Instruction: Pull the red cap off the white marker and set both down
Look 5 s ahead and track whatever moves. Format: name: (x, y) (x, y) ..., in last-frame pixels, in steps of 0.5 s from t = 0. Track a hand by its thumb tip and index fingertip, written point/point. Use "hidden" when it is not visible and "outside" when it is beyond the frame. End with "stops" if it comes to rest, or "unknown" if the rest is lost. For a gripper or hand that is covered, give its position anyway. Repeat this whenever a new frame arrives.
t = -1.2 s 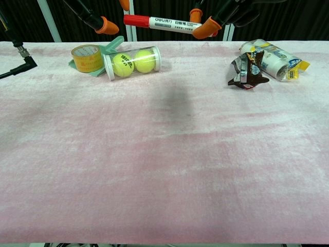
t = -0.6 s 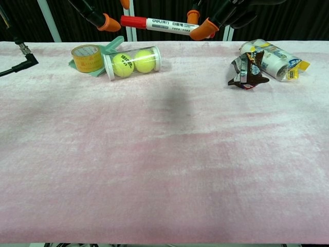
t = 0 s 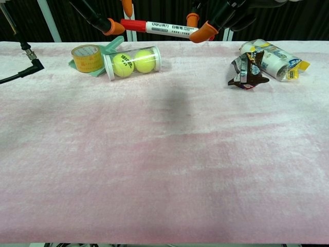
red marker cap: (133, 25) (133, 25) (135, 27) (135, 29) (136, 29) (132, 28) (118, 22) (82, 26) (68, 63) (75, 103) (79, 115)
white marker: (175, 30) (176, 31) (177, 32) (177, 33) (178, 33) (181, 35) (194, 35) (232, 42) (247, 66) (238, 82) (235, 91)
left robot hand: (124, 30)/(130, 16) (129, 32)/(133, 20) (132, 33)/(134, 21) (132, 33)/(134, 23) (136, 34)/(138, 24) (131, 32)/(133, 22) (117, 27)/(119, 16) (81, 31)/(83, 20) (66, 66)/(68, 58) (70, 99)/(79, 78) (62, 78)/(79, 40)
right robot hand: (191, 39)/(192, 28) (191, 39)/(192, 29) (192, 40)/(193, 30) (192, 41)/(193, 31) (193, 41)/(194, 31) (197, 43)/(197, 33) (211, 41)/(211, 32) (250, 48)/(250, 39) (265, 71)/(264, 63) (254, 87)/(253, 79) (248, 97)/(249, 89)

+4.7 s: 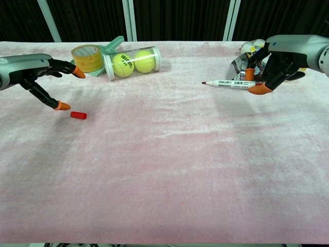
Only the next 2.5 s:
white marker: (234, 84) (235, 96) (226, 114) (231, 122) (234, 127) (234, 127)
left robot hand: (70, 108)/(84, 77) (57, 58)/(76, 16) (33, 34)/(49, 0) (35, 34)/(50, 0) (35, 34)/(50, 0) outside
right robot hand: (249, 90)/(249, 82) (248, 101)/(249, 94) (240, 119)/(240, 111) (246, 125)/(239, 104) (250, 129)/(238, 100) outside

